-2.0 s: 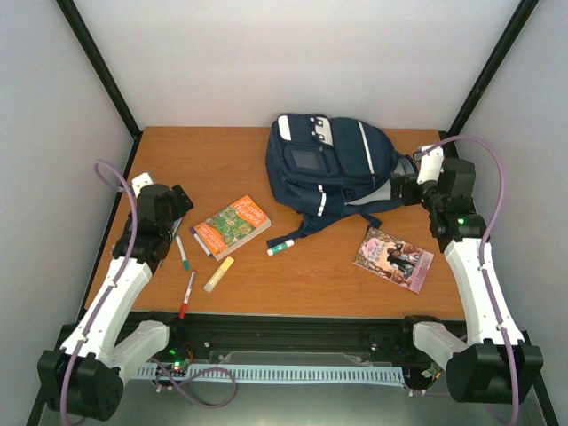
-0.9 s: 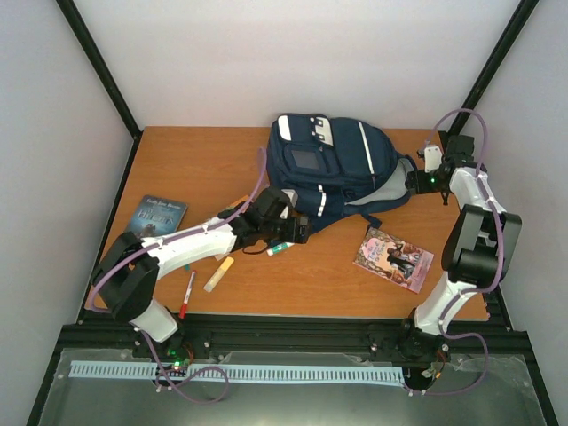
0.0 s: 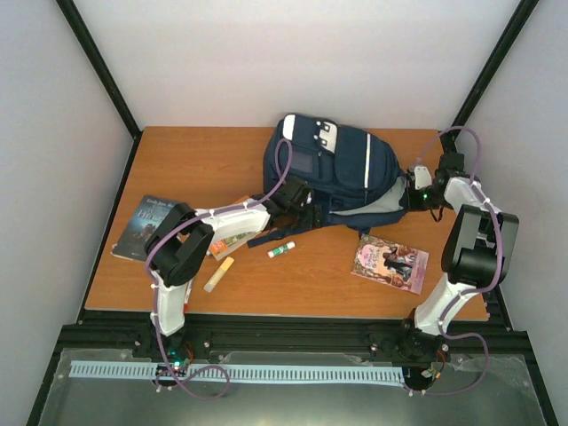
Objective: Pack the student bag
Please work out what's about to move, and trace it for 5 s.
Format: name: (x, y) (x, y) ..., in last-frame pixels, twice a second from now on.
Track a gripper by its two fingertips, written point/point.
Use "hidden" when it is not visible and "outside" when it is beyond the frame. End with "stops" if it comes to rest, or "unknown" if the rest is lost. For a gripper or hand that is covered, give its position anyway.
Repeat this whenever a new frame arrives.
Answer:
navy blue backpack: (332, 174) (337, 172) (350, 184) (351, 188) (351, 188) (348, 187) (343, 186) stops
pink paperback book: (390, 264) (388, 266) (383, 275) stops
green and white glue stick: (281, 249) (280, 247) (278, 243) (267, 226) (269, 229) hidden hidden (268, 226) stops
robot's left gripper: (293, 219)/(321, 217) (290, 198)/(316, 195) (295, 179)/(321, 177) (288, 171)/(316, 169) (263, 215)/(290, 215) (276, 234)/(302, 236) (270, 232)/(298, 235) (258, 230)/(287, 240) (246, 210)/(274, 216) (301, 263)/(319, 278) (328, 282)/(344, 303)
robot's right gripper: (399, 204)/(400, 204) (374, 213)/(374, 213) (333, 235)/(335, 234) (332, 215)/(343, 207) (398, 209)/(424, 208) (384, 221)/(407, 223) (391, 225)/(416, 220) (390, 243)/(412, 227) (386, 252)/(398, 233) (394, 264)/(405, 248) (397, 264)/(411, 252)

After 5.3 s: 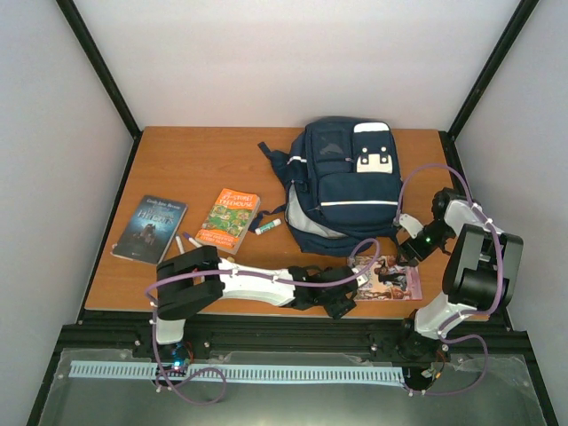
pink paperback book: (384, 278) (388, 273) (391, 267) (390, 268) (389, 271) (387, 277) (391, 277) (395, 277) (400, 279) (403, 280) (404, 273)
robot's left gripper: (337, 281)/(351, 304) (342, 281)/(357, 305) (364, 267)/(380, 290) (355, 270)/(372, 293) (336, 280)/(352, 298) (343, 283)/(359, 301) (364, 264)/(381, 280) (357, 242)/(377, 257) (339, 265)/(361, 276) (355, 283)/(374, 294) (373, 265)/(394, 275)
robot's right gripper: (397, 264)/(411, 252) (402, 265)/(414, 256) (414, 271)/(426, 263) (421, 263)/(434, 256) (397, 248)/(408, 240) (396, 265)/(405, 257) (412, 270)/(420, 264) (414, 281)/(423, 276) (411, 272)/(422, 265) (399, 264)/(407, 260) (407, 261)/(417, 259)

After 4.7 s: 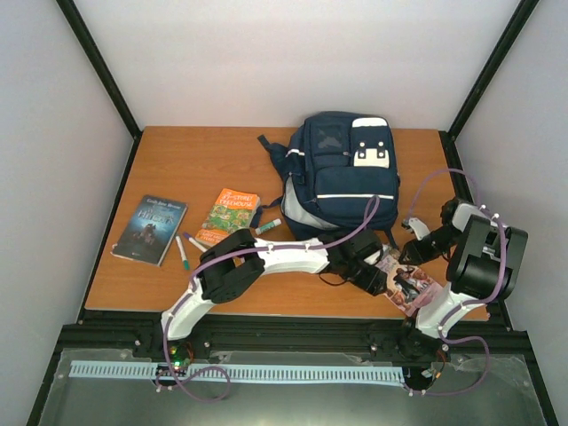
navy blue backpack: (340, 177) (339, 176) (330, 170) stops
pink paperback book: (404, 280) (404, 271) (399, 270) (399, 270) (400, 269) (401, 269) (404, 268) (406, 268) (406, 269) stops
robot's left gripper: (364, 280)/(384, 290) (371, 248)/(391, 256) (342, 246)/(362, 252) (352, 264)/(373, 266) (367, 263)/(387, 262) (375, 262)/(395, 261) (378, 262)/(392, 259) (383, 260)/(396, 256) (383, 260)/(399, 255) (388, 261)/(401, 257) (373, 263)/(392, 259)
robot's right gripper: (400, 263)/(408, 260) (408, 263)/(419, 261) (417, 265)/(430, 263) (414, 261)/(421, 261) (419, 262)/(422, 262) (419, 263)/(422, 263) (418, 264)/(422, 264) (421, 263)/(424, 263) (422, 262)/(425, 262) (427, 259)/(430, 259) (424, 260)/(433, 259)

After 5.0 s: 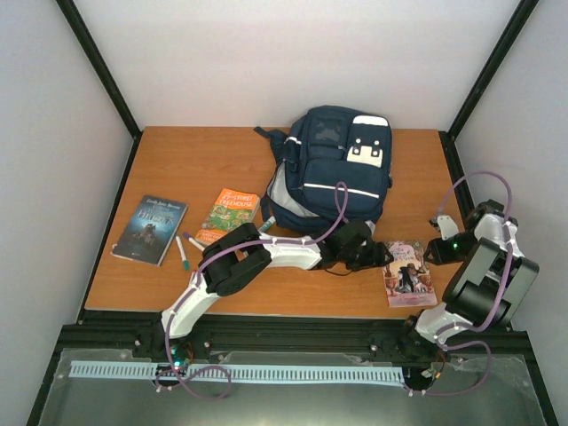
pink paperback book: (408, 273) (409, 273) (411, 271) (412, 271) (416, 272) (401, 257) (359, 230) (338, 216) (341, 211) (354, 202) (366, 194)
robot's left gripper: (373, 262)/(392, 259) (366, 258)/(389, 257) (383, 255)/(405, 251) (386, 254)/(397, 250) (400, 260)/(409, 258) (390, 250)/(391, 250) (341, 213)/(342, 213) (312, 200)/(312, 201) (323, 197)/(323, 198) (320, 190)/(321, 191) (275, 172)/(292, 170)
robot's right gripper: (425, 259)/(434, 258) (424, 269)/(431, 268) (426, 269)/(429, 269) (426, 269)/(429, 269) (426, 269)/(429, 268) (419, 260)/(429, 259) (393, 213)/(414, 200) (352, 215)/(359, 197) (348, 219)/(349, 208) (349, 213)/(349, 213) (372, 203)/(372, 203)

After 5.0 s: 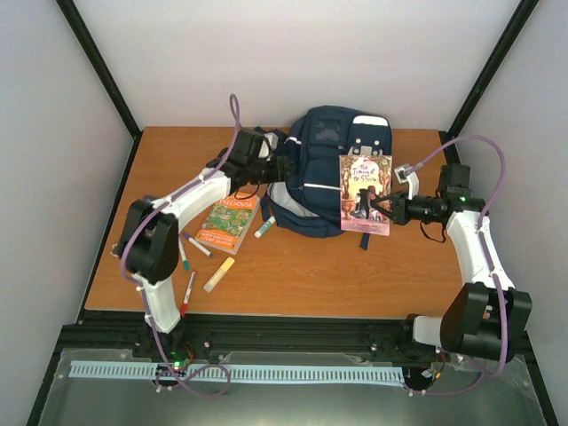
navy blue backpack: (329, 170) (329, 170) (336, 175) (341, 189) (344, 196) (344, 197) (344, 197) (344, 197) (344, 197) (343, 195) (331, 186)
pink paperback book: (366, 194) (372, 195) (384, 194) (397, 192) (416, 194) (454, 200) (450, 214) (446, 220) (444, 222) (442, 218) (417, 210)
green and white glue stick: (264, 227) (264, 227) (268, 229) (272, 233) (274, 236) (274, 236) hidden hidden hidden hidden hidden
robot's left gripper: (276, 172)/(293, 170) (261, 182)/(273, 181) (285, 190)/(285, 190) (296, 218)/(296, 218) (281, 231)/(297, 233) (330, 194)/(345, 205) (369, 228)/(378, 243) (374, 234)/(379, 242) (373, 235)/(379, 247) (373, 224)/(374, 225) (362, 180)/(363, 182)
robot's right gripper: (371, 203)/(372, 203) (378, 204)/(379, 203) (389, 202)/(390, 202) (401, 201)/(402, 201) (419, 203)/(419, 203) (456, 209)/(456, 209) (452, 223)/(453, 224) (448, 228)/(449, 228) (446, 230)/(447, 230) (448, 228)/(448, 228) (419, 214)/(419, 215)

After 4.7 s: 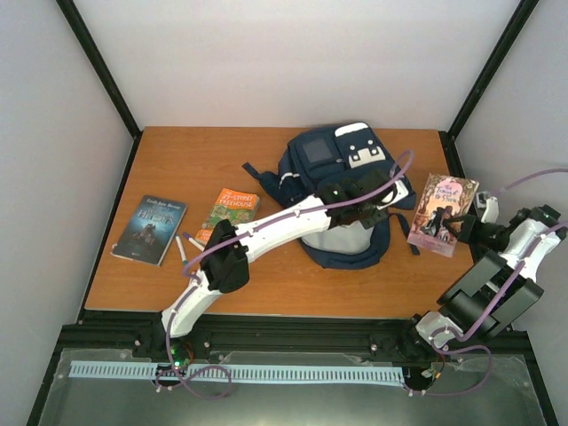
navy blue backpack: (342, 193) (321, 180) (315, 175) (316, 177) (319, 182) (319, 184) stops
pink paperback book: (442, 215) (395, 206) (362, 210) (342, 220) (333, 210) (330, 206) (329, 208) (328, 210) (327, 210) (326, 199) (325, 190)
robot's left gripper: (374, 201)/(375, 202) (346, 160)/(347, 161) (339, 149)/(340, 150) (340, 149)/(341, 150) (345, 152)/(346, 153) (341, 159)/(343, 160) (337, 160)/(339, 161) (339, 162)/(340, 163) stops
robot's right gripper: (444, 222)/(445, 223) (400, 209)/(400, 209) (371, 216)/(371, 216) (346, 227)/(347, 227) (339, 209)/(339, 209) (336, 207)/(341, 210) (345, 215)/(357, 215) (347, 237)/(355, 225) (336, 243)/(338, 223) (336, 231)/(337, 215) (331, 209)/(333, 194)

